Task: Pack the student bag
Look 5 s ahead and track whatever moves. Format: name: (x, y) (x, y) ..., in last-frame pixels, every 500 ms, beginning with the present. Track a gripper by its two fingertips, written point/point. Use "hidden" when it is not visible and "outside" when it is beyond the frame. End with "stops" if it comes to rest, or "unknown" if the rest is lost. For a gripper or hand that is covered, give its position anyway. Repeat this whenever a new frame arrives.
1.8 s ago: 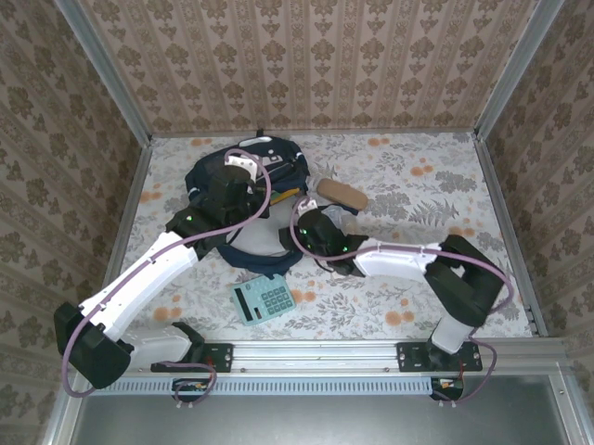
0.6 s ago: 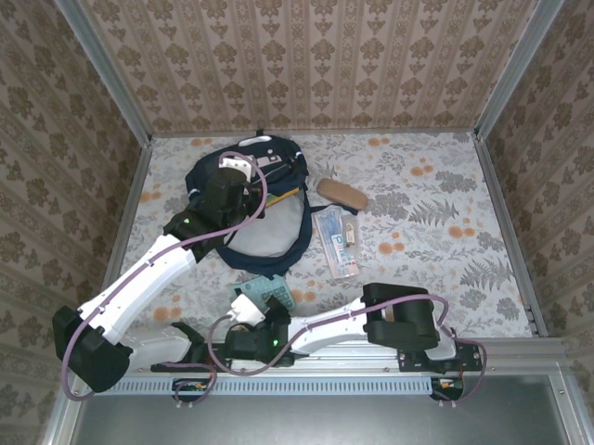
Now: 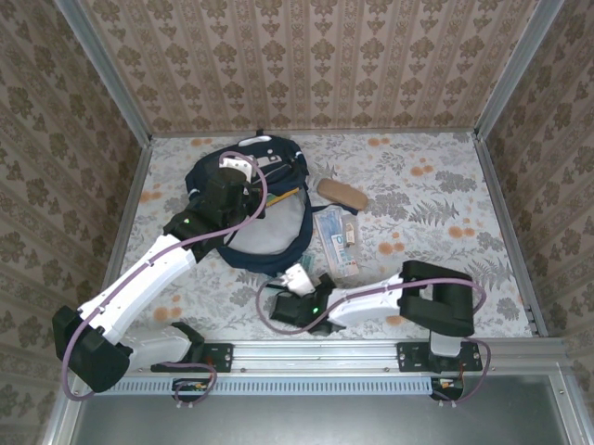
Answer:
teal calculator: (289, 270) (289, 261) (290, 261) (290, 261) (289, 261) (288, 260) (287, 260) (288, 261) (293, 266) (293, 254) (292, 241)
robot's right gripper: (295, 295)/(321, 279) (332, 267)/(361, 259) (330, 278)/(346, 279) (319, 271)/(327, 275) (315, 266)/(322, 270) (312, 258)/(319, 263) (314, 259)/(321, 264) (313, 258)/(316, 261) (326, 263)/(328, 264) (360, 251)/(361, 252) (324, 233)/(325, 234)

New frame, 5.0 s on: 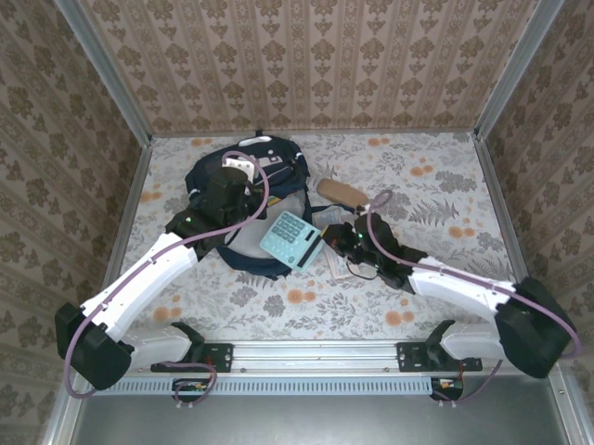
teal calculator: (292, 241) (283, 239) (273, 237) (264, 235) (260, 235) (266, 233) stops
robot's right gripper: (323, 232)/(324, 233) (296, 222)/(298, 223) (285, 214)/(292, 220) (292, 213)/(307, 222) (288, 235)/(291, 236) (286, 208)/(293, 212) (309, 217)/(325, 222) (334, 233)/(361, 234) (345, 238)/(367, 239) (347, 237)/(358, 237) (315, 219)/(326, 219)

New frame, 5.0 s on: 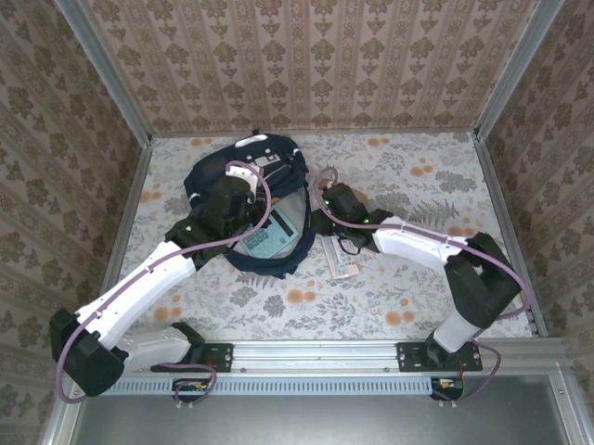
robot's right gripper: (316, 219)/(327, 219) (291, 214)/(301, 214) (286, 216)/(305, 217) (303, 217)/(321, 217) (296, 236)/(313, 235) (313, 234)/(314, 234) (319, 233)/(335, 233) (340, 216)/(366, 217) (352, 251)/(375, 254) (355, 264)/(368, 270) (350, 268)/(360, 277)

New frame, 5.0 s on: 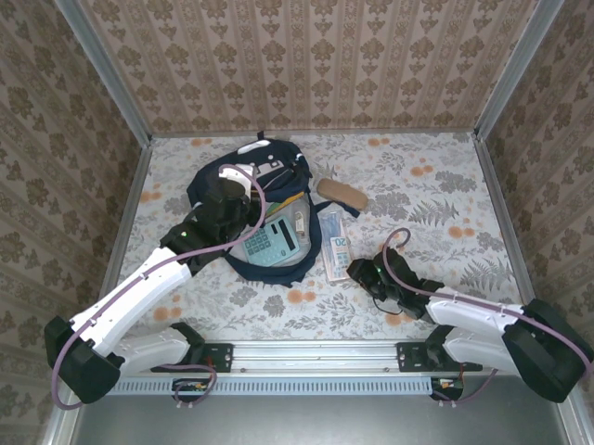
teal calculator: (271, 242) (271, 242) (271, 242) (271, 242) (271, 242) (271, 242) (271, 242) (271, 242) (270, 241) (265, 241) (257, 240)
clear plastic pack of pens: (335, 246) (335, 247) (329, 235) (328, 226) (337, 227) (363, 234) (348, 226) (303, 213) (287, 218) (288, 229) (288, 238)
robot's right gripper: (350, 268)/(360, 277) (341, 274)/(353, 285) (327, 260)/(335, 270) (331, 253)/(337, 260) (345, 254)/(345, 254) (377, 243)/(377, 244) (344, 232)/(345, 233) (305, 205)/(306, 205) (292, 211)/(293, 211) (319, 240)/(324, 242) (314, 244)/(325, 249)

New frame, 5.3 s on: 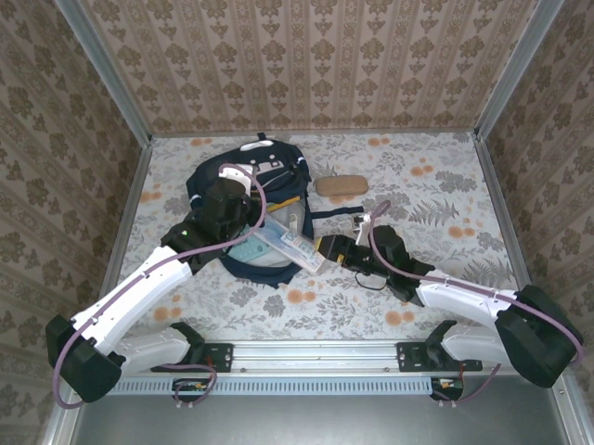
clear plastic pack of pens: (289, 243) (292, 242) (294, 242) (294, 241) (294, 240) (281, 237) (265, 233) (249, 229) (247, 231) (243, 231) (241, 231)
robot's left gripper: (258, 194)/(258, 194) (258, 194)/(258, 194) (258, 194)/(258, 194) (258, 194)/(258, 194) (258, 193)/(258, 193) (269, 177)/(269, 177) (272, 178)/(272, 178) (270, 182)/(270, 182) (268, 185)/(268, 185) (268, 186)/(268, 186) (268, 179)/(268, 179)
robot's right gripper: (317, 243)/(328, 249) (320, 249)/(333, 256) (322, 257)/(336, 268) (312, 255)/(314, 258) (314, 252)/(315, 252) (325, 250)/(326, 250) (283, 250)/(284, 250) (246, 227)/(254, 230) (258, 229)/(268, 233) (264, 232)/(264, 233) (248, 235)/(259, 238)

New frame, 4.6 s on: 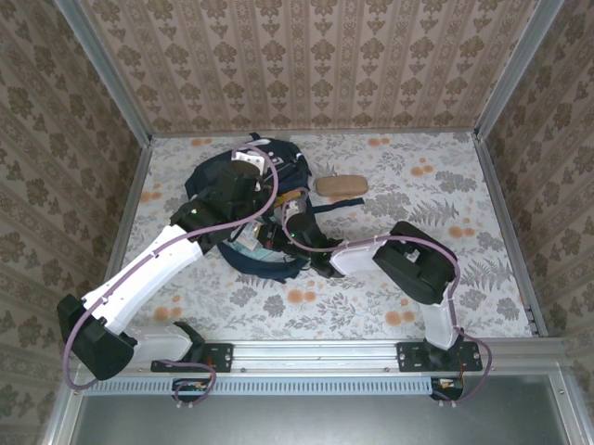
teal calculator: (251, 237) (259, 239) (267, 241) hidden hidden hidden (267, 239) stops
brown glasses case: (341, 185) (341, 185) (341, 185) (341, 185) (341, 185) (341, 185) (341, 185) (340, 185) (336, 182) (330, 184) (328, 184)
robot's left gripper: (268, 187)/(268, 187) (267, 181)/(267, 181) (250, 205)/(262, 207) (270, 239)/(287, 249) (262, 235)/(279, 247) (271, 237)/(271, 237) (263, 225)/(263, 225) stops
robot's right gripper: (257, 232)/(258, 232) (253, 237)/(267, 240) (295, 243)/(313, 246) (346, 227)/(368, 234) (354, 235)/(375, 242) (351, 238)/(373, 247) (337, 193)/(363, 204) (340, 158)/(364, 170) (335, 178)/(359, 190) (326, 195)/(352, 201) (318, 186)/(346, 190)

